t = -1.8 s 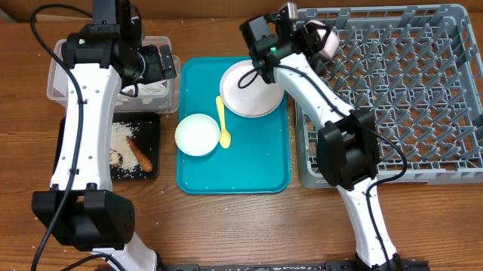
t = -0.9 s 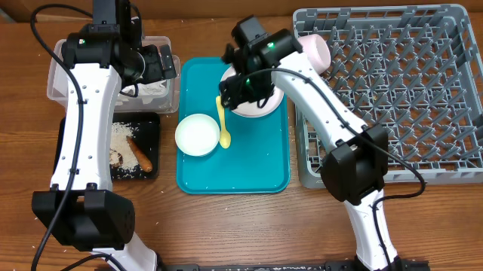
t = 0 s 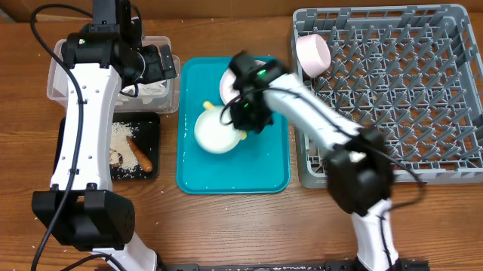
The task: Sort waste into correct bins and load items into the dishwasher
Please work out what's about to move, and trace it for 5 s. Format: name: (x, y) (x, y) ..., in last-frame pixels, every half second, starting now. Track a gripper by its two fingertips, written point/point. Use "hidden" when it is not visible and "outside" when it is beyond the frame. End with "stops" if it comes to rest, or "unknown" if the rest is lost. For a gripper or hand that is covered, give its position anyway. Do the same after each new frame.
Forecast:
white bowl: (218, 130) hidden (352, 75) hidden hidden (318, 109) stops
pink plate: (251, 89) (251, 89) (251, 89) (251, 89) (251, 89) (251, 89) (251, 89) (238, 94) (266, 82) (380, 37) (410, 27)
robot's right gripper: (242, 128)/(242, 128) (373, 63)/(373, 63) (362, 78)/(362, 78) (351, 98)/(351, 98) (293, 111)/(330, 105) (243, 84)/(269, 89) (263, 109)/(275, 116) (265, 111)/(266, 111) (256, 101)/(256, 101) (396, 37)/(396, 37) (412, 72)/(412, 72)

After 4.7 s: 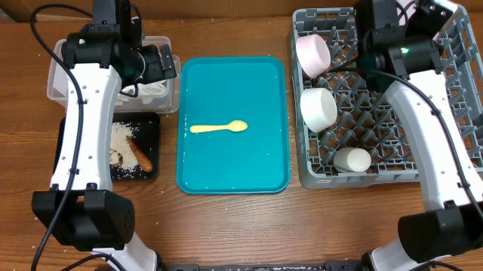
pink plate: (425, 20) (399, 32) (374, 44) (358, 51) stops
yellow spoon: (219, 127) (219, 127) (219, 127) (219, 127) (218, 127) (218, 127) (215, 124) (210, 120) stops
robot's right gripper: (432, 50)/(432, 50) (401, 68)/(401, 68) (378, 62)/(409, 75) (272, 58)/(309, 58) (232, 122)/(250, 133) (227, 118)/(237, 127) (227, 104)/(235, 107) (217, 113)/(222, 115) (216, 117)/(222, 119) (209, 106)/(230, 108) (206, 101)/(227, 103)

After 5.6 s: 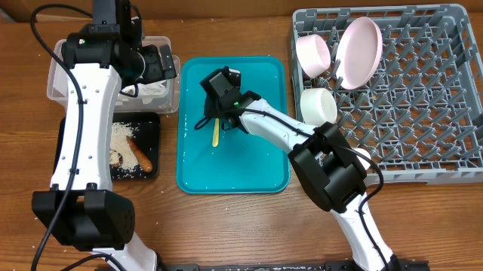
yellow spoon: (217, 120) (249, 106) (281, 92) (368, 96) (365, 125) (363, 132) stops
robot's right gripper: (215, 105)/(220, 105) (228, 115)/(229, 115) (287, 74)/(288, 74) (399, 93)/(400, 94) (391, 104)/(404, 123) (383, 84)/(420, 112) (404, 149)/(455, 170) (406, 168)/(459, 175) (360, 147)/(400, 147) (349, 152)/(386, 150) (348, 152)/(385, 150)

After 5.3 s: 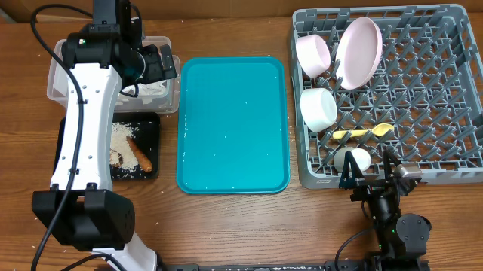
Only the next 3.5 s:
robot's left gripper: (134, 80)/(172, 69) (108, 60)/(154, 54) (129, 140)/(170, 139) (130, 159)/(169, 157) stops

